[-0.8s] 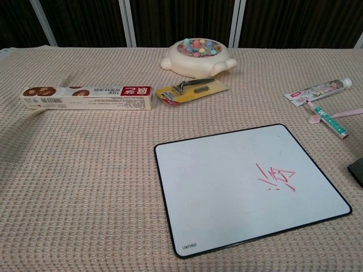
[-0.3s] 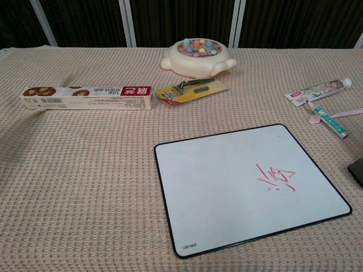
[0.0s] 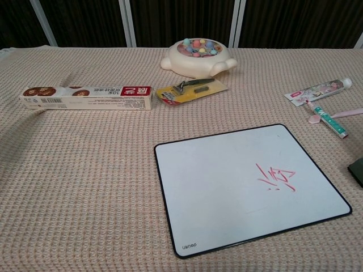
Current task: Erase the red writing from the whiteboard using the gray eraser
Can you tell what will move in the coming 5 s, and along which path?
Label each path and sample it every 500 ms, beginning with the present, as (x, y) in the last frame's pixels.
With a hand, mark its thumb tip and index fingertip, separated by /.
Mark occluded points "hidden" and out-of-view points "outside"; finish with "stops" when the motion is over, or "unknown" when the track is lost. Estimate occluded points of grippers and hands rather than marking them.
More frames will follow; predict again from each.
gray eraser: (360, 171) (360, 171) (360, 171) (360, 171) (360, 171) (359, 171) (358, 170) (358, 161) (329, 146) (281, 147) (259, 156)
right robot hand: outside outside outside outside outside outside outside outside (336, 155)/(325, 134) (288, 156)/(273, 134) (266, 165)/(250, 144)

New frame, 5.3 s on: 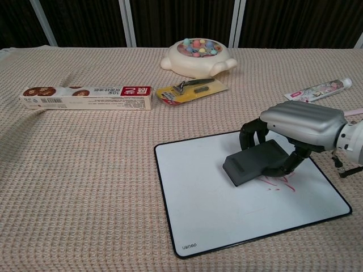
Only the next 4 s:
gray eraser: (257, 162) (282, 183) (294, 183) (283, 161) (298, 173) (344, 162) (360, 146) (362, 148) (361, 152)
right robot hand: (263, 172)/(247, 151) (290, 194)/(272, 171) (301, 195)/(283, 171) (289, 173)/(274, 150) (304, 185)/(288, 162) (353, 174)/(341, 149) outside outside outside

